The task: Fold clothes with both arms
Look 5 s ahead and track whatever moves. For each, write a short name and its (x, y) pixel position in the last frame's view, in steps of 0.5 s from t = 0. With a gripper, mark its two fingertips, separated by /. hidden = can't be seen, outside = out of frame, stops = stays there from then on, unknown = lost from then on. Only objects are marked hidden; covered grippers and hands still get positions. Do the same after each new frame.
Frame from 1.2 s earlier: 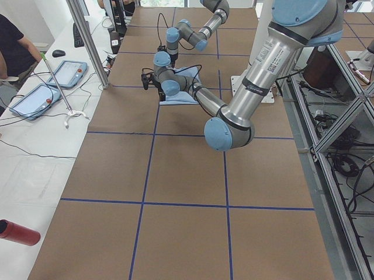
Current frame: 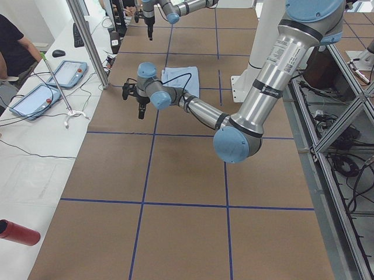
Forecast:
robot's left gripper: (143, 116)/(144, 103) (117, 155)/(125, 141) (121, 189)/(133, 172) (133, 198)/(143, 179) (143, 197)/(150, 177) (149, 201)/(157, 182) (149, 202)/(157, 182) (150, 201)/(156, 182) (150, 198)/(155, 178) stops
robot's right gripper: (152, 43)/(153, 35) (159, 18)/(158, 12) (175, 7)/(174, 3) (180, 6)/(179, 1) (183, 7)/(184, 3) (182, 8)/(183, 4) stops

